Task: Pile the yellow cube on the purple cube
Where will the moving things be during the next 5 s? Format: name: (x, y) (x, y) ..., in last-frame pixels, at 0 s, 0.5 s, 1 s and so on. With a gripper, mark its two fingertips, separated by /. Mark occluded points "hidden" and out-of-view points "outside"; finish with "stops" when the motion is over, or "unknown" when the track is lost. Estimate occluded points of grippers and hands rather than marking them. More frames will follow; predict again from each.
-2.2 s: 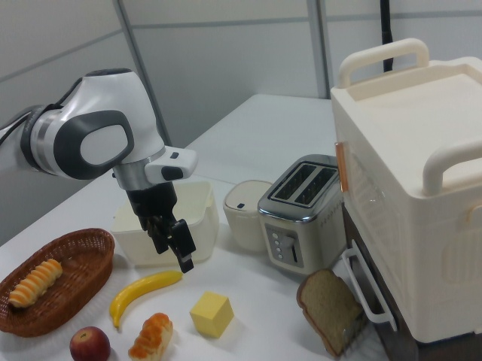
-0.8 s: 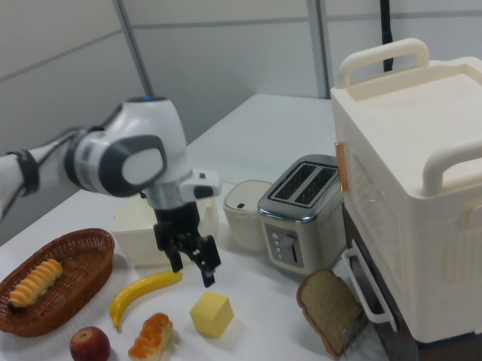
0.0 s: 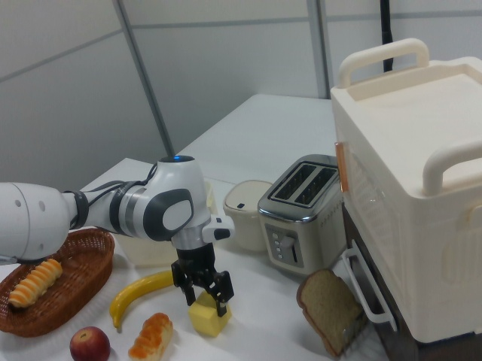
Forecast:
gripper: (223, 315)/(194, 305) (242, 304)/(223, 296) outside outside outside outside outside outside (315, 358)/(274, 326) (275, 320)/(237, 293) (301, 359)/(263, 325)

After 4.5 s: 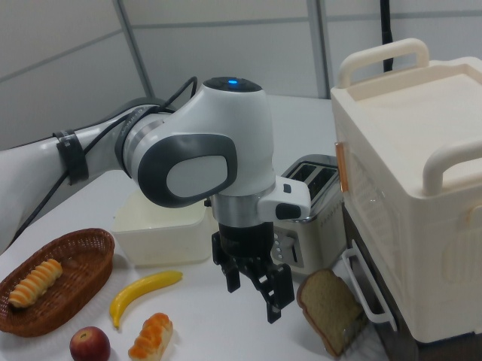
gripper: (274, 319)/(237, 292) outside/(267, 330) outside outside outside outside outside outside outside outside outside

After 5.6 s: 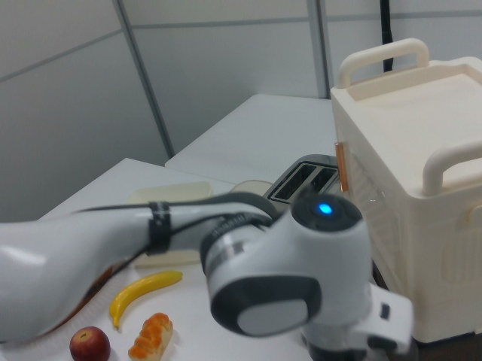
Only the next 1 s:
gripper: outside (271, 304)/(240, 278) (207, 254)/(178, 236)

